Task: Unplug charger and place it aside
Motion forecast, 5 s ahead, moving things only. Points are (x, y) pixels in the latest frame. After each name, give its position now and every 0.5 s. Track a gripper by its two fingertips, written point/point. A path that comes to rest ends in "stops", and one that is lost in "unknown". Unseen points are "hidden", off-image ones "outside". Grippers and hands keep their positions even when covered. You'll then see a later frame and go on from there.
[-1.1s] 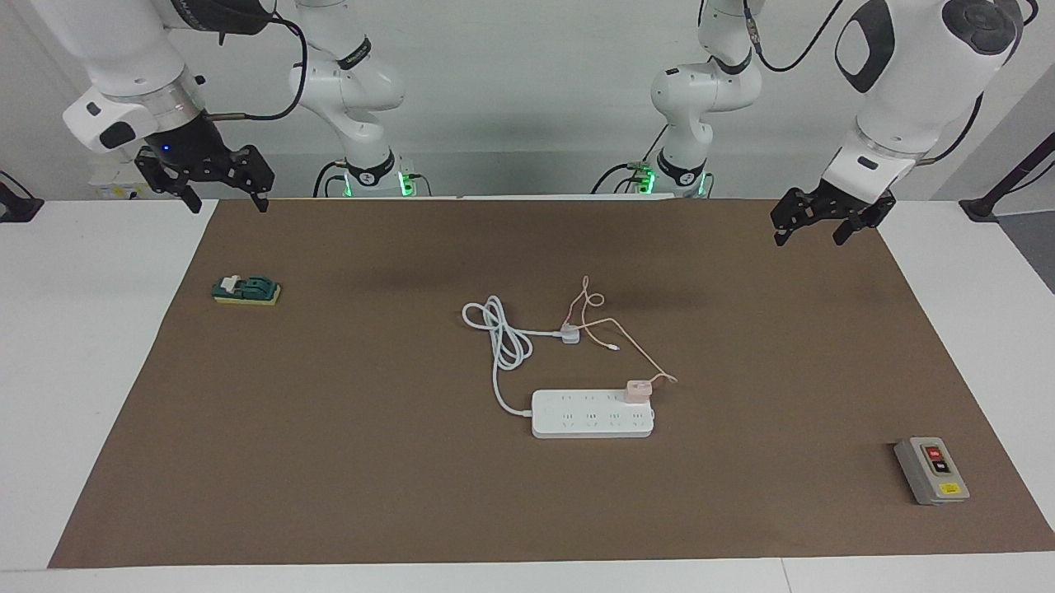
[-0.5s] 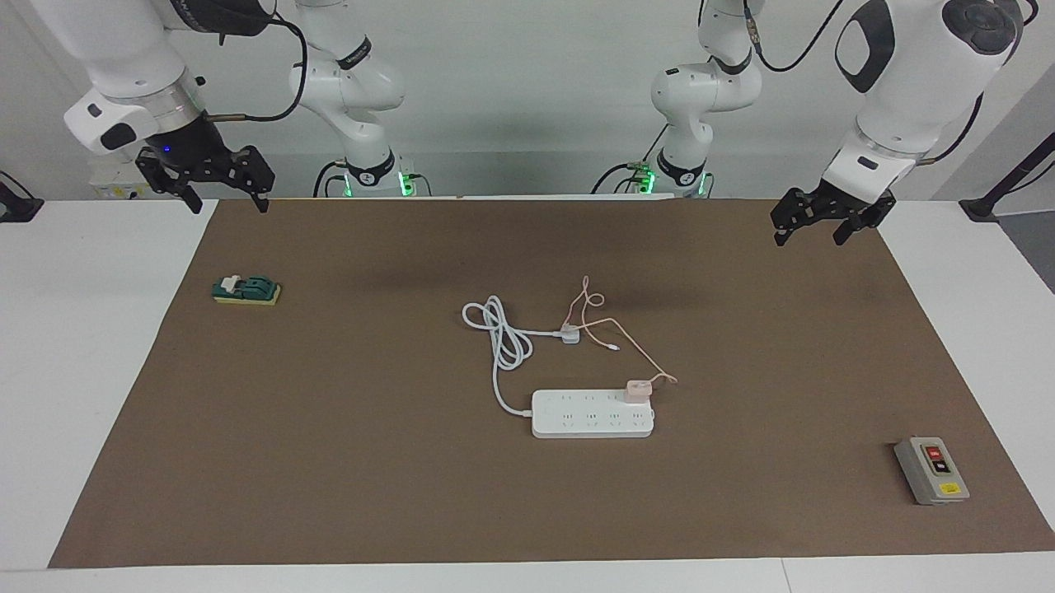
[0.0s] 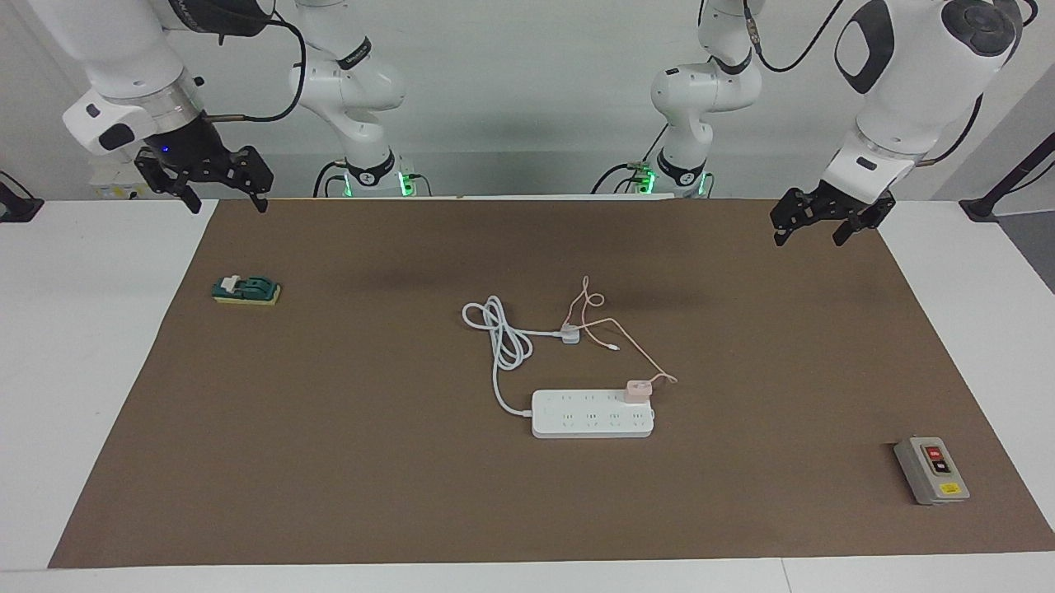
pink charger with cable: (638, 390) (638, 390) (638, 390) (638, 390) (638, 390) (638, 390) (638, 390) (638, 389) (638, 387) (663, 387) (763, 339)
robot's left gripper: (782, 241)/(837, 240) (782, 251)/(825, 234) (725, 312)/(741, 273) (685, 381)/(675, 336) (661, 406)/(649, 362) (650, 411)/(640, 369) (642, 406)/(636, 377) (641, 402)/(638, 388) (641, 402)/(638, 389) (666, 400)/(661, 386) (768, 350)/(766, 334)
robot's right gripper: (200, 208)/(262, 207) (226, 214)/(283, 221) (340, 255)/(380, 278) (460, 297)/(480, 335) (539, 338)/(549, 382) (561, 373)/(567, 418) (561, 387)/(567, 432) stops

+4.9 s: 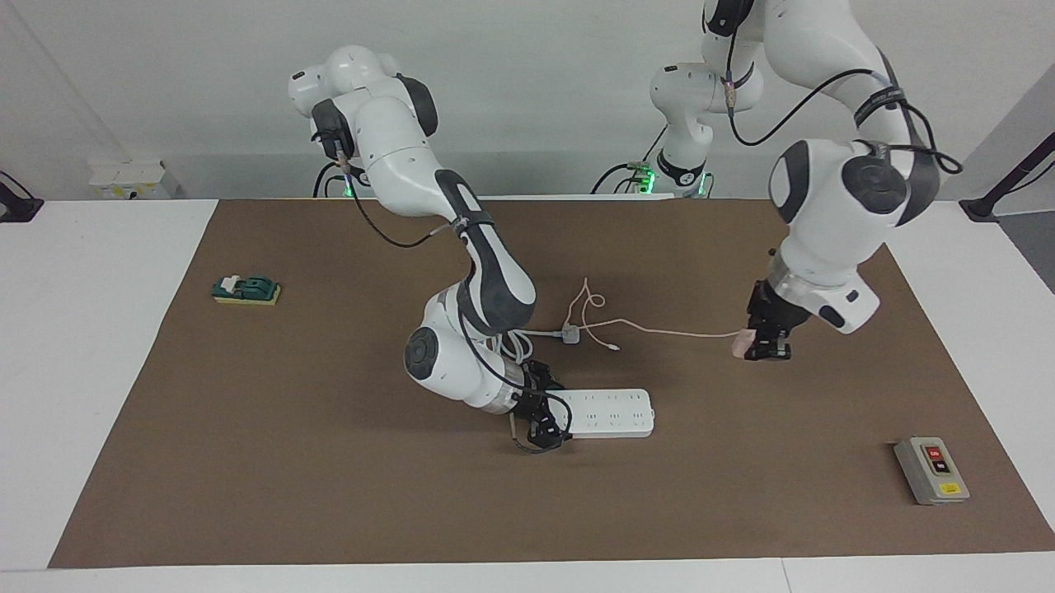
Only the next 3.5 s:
pink charger with cable: (747, 344) (853, 309) (793, 354) (803, 348) stops
robot's left gripper: (748, 359)/(745, 344) (862, 319)/(862, 305) (833, 330)/(836, 306) (826, 304)/(851, 275) (812, 245)/(856, 231) (797, 218)/(849, 212) stops
robot's right gripper: (561, 393)/(568, 435) (556, 390)/(562, 436) (457, 345)/(460, 394) (348, 291)/(362, 331) (234, 266)/(282, 280) (183, 212)/(245, 214) (173, 205)/(235, 206) (176, 204)/(239, 204)

